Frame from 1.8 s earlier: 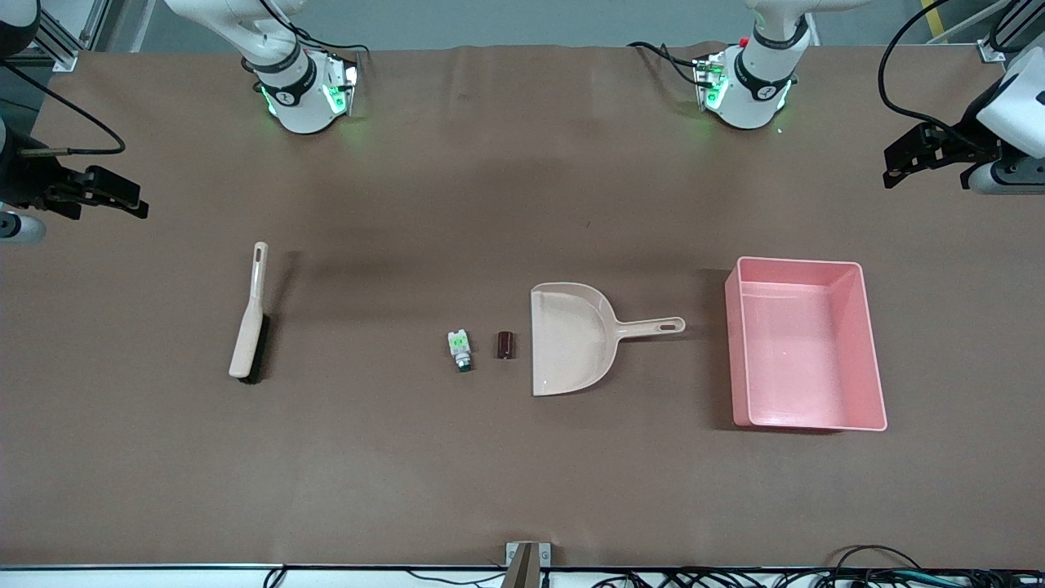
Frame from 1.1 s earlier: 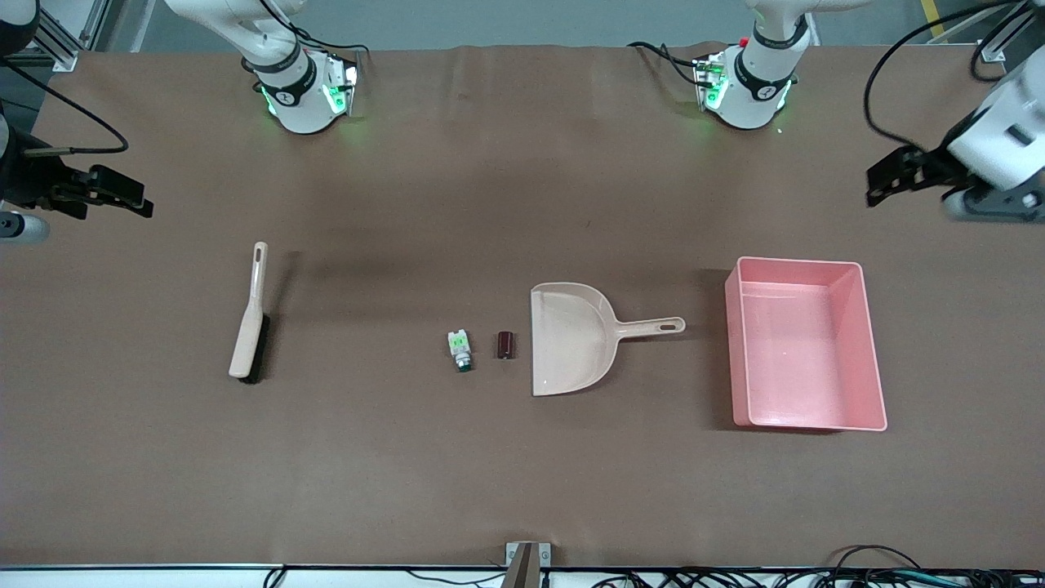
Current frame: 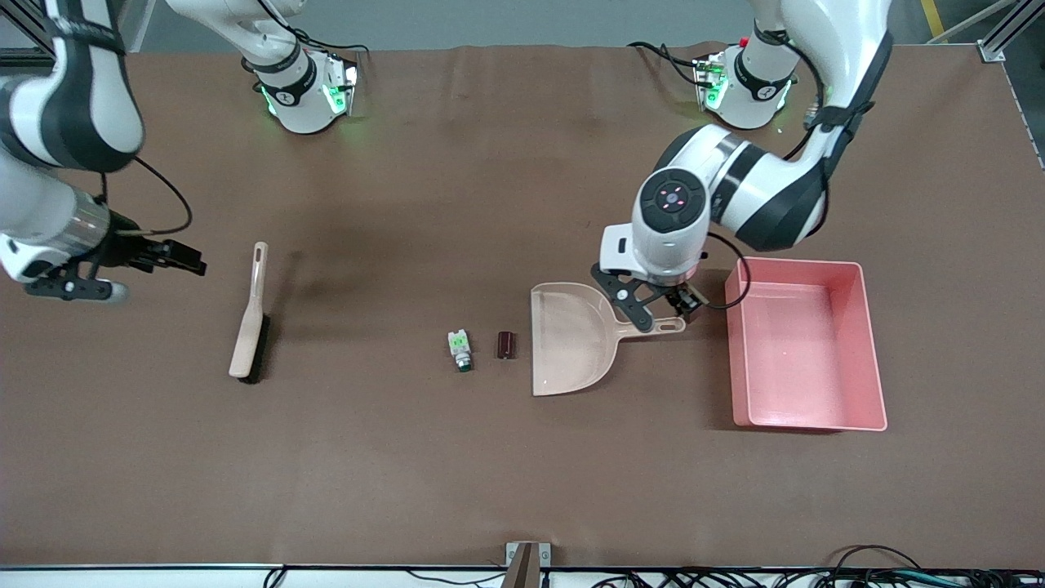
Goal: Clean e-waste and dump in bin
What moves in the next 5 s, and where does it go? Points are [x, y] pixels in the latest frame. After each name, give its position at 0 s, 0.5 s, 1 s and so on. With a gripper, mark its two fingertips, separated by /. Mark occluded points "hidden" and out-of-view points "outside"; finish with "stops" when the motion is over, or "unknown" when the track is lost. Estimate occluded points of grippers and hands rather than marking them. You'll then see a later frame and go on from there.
beige hand brush: [251, 323] [251, 323] [251, 323] [251, 323] [251, 323] [250, 323] [265, 326] [317, 327] [383, 323] [429, 322] [445, 320]
robot's left gripper: [644, 277]/[677, 313] [628, 293]/[643, 331] [628, 300]/[635, 337] [634, 310]/[637, 345] [632, 313]/[633, 346] [630, 320]/[631, 348] [630, 326]/[630, 342] [634, 326]/[635, 341] [632, 328]/[633, 343] [624, 325]/[624, 340] [617, 322]/[617, 337]
robot's right gripper: [157, 269]/[204, 272] [197, 300]/[240, 303] [221, 317]/[262, 320] [233, 319]/[267, 321] [242, 321]/[263, 322] [243, 321]/[261, 323] [254, 322]/[272, 323] [304, 329]/[323, 329] [389, 316]/[407, 317] [422, 322]/[440, 324] [438, 320]/[456, 322]

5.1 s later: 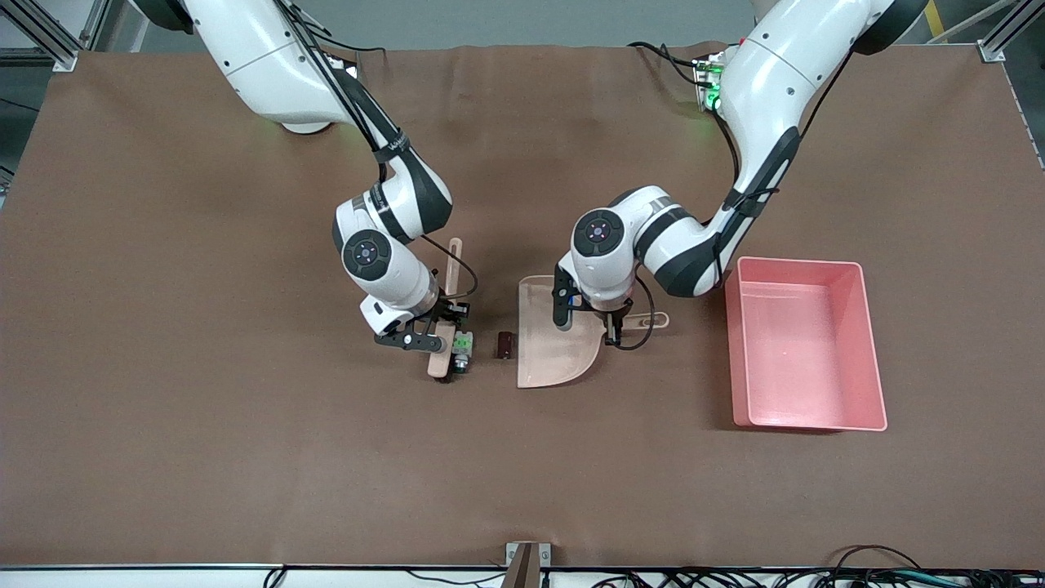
beige hand brush: [447, 320] [463, 318] [479, 317] [493, 314] [505, 314] [504, 314] [485, 320] [467, 327] [460, 332] [468, 338] [476, 340]
green and white push-button switch: [462, 350] [476, 351] [490, 350] [502, 350] [509, 352] [509, 354] [498, 356] stops
dark brown capacitor: [505, 345] [505, 345] [510, 345] [532, 347] [563, 348] stops
robot's right gripper: [440, 320]/[458, 322] [455, 319]/[473, 321] [473, 318]/[491, 319] [486, 314]/[505, 316] [498, 311]/[516, 314] [499, 311]/[517, 314] [478, 318]/[496, 321] [456, 329]/[475, 330] [448, 335]/[467, 334] [456, 340]/[475, 339] [468, 340]/[487, 338]

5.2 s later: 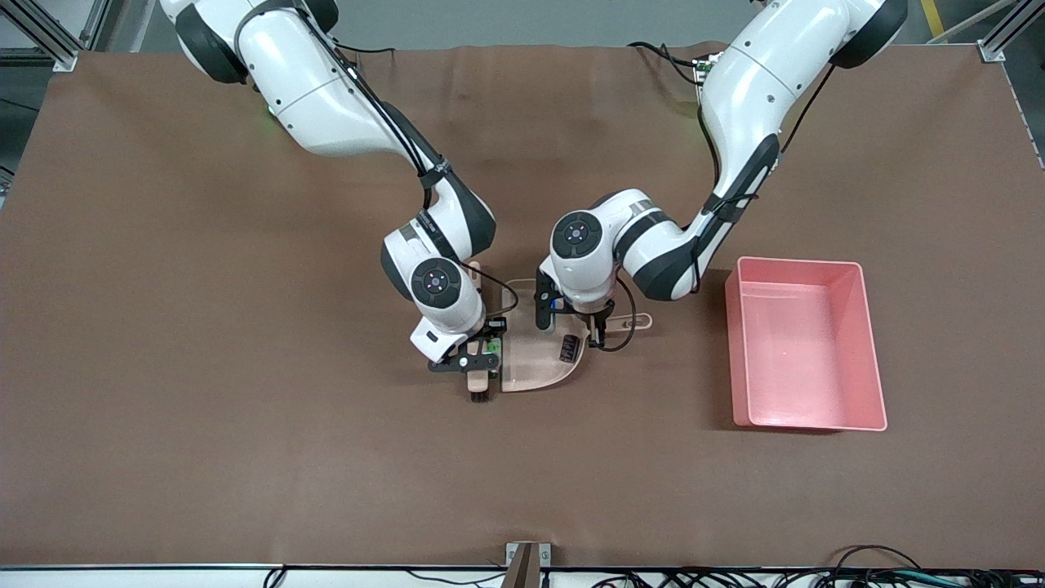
beige hand brush: [477, 340] [480, 341] [490, 360] [504, 365] [524, 364] [484, 372] [393, 383] [285, 337] [176, 268] [114, 226] [106, 224]
beige dustpan: [552, 333] [553, 335] [560, 342] [562, 343] [559, 339] [558, 338] [556, 341] [572, 359] [596, 382] [708, 397] [801, 378]
green and white push-button switch: [495, 354] [498, 357] [506, 377] [520, 380] [543, 375] [546, 376] [543, 381] [562, 401] [589, 428] [705, 444] [795, 425]
dark brown capacitor: [568, 348] [571, 349] [580, 354] [583, 355] [579, 352] [578, 351] [576, 355] [576, 369] [578, 387] [685, 391] [817, 372]
robot's left gripper: [598, 323]/[599, 338] [600, 323]/[601, 338] [607, 327]/[609, 342] [611, 328]/[613, 343] [606, 326]/[608, 340] [606, 325]/[607, 340] [605, 327]/[607, 342] [603, 338]/[604, 354] [651, 362]/[655, 379] [765, 383]/[772, 401] [861, 364]/[867, 383]
robot's right gripper: [468, 340]/[487, 338] [471, 341]/[490, 340] [482, 362]/[501, 361] [507, 364]/[526, 364] [529, 356]/[548, 357] [476, 374]/[495, 375] [391, 386]/[411, 387] [249, 347]/[270, 348] [165, 263]/[189, 262] [113, 212]/[140, 212] [99, 213]/[127, 212]

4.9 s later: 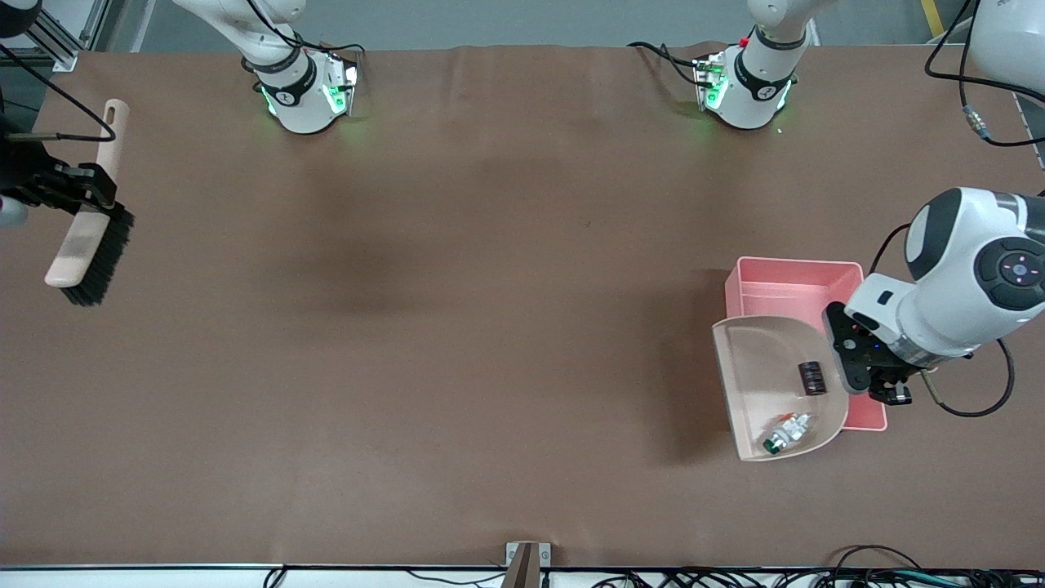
beige hand brush: [96, 220] [157, 246] [217, 265] [230, 276] [241, 286] [247, 291] stops
beige dustpan: [792, 384] [850, 346] [890, 326] [899, 333] [907, 342] [898, 354] [797, 337] [681, 310] [630, 310] [606, 312] [598, 314]
green and white push-button switch: [787, 431] [842, 394] [868, 370] [828, 370] [786, 370] [764, 371] hidden [764, 371] stops
dark brown capacitor: [812, 377] [846, 346] [758, 338] hidden hidden hidden hidden hidden hidden hidden hidden
robot's left gripper: [855, 367]/[861, 386] [917, 332]/[922, 351] [958, 315]/[960, 334] [978, 321]/[979, 340] [980, 334]/[979, 352] [977, 343]/[982, 363] [873, 330]/[876, 349] [736, 309]/[735, 326] [682, 306]/[682, 323] [653, 306]/[652, 321] [646, 309]/[646, 324]
robot's right gripper: [93, 214]/[121, 213] [152, 240]/[177, 239] [214, 264]/[233, 265] [240, 284]/[257, 285] [242, 286]/[259, 287] [241, 285]/[259, 287] [213, 288]/[252, 290] [142, 285]/[190, 287] [46, 232]/[107, 234] [73, 233]/[136, 231] [68, 242]/[130, 243]

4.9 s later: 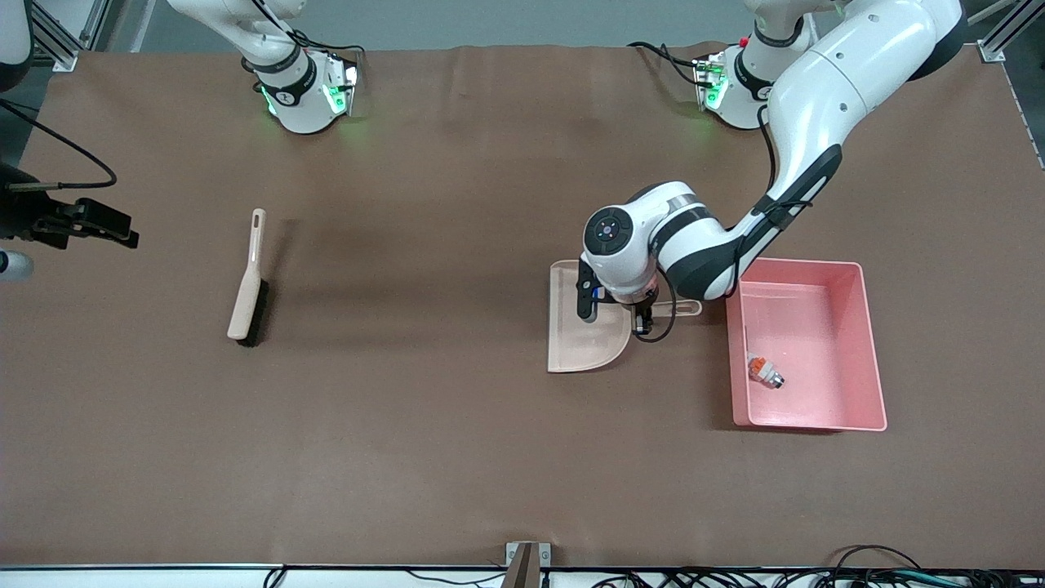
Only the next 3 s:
robot's left gripper: [648, 308]/[648, 323] [644, 311]/[644, 325] [640, 301]/[645, 337] [654, 317]/[679, 357] [708, 342]/[761, 369] [767, 321]/[835, 339] [830, 263]/[899, 270]
robot's right gripper: [70, 243]/[133, 242] [71, 234]/[132, 235] [81, 234]/[143, 234] [82, 235]/[144, 234] [102, 235]/[164, 233] stops

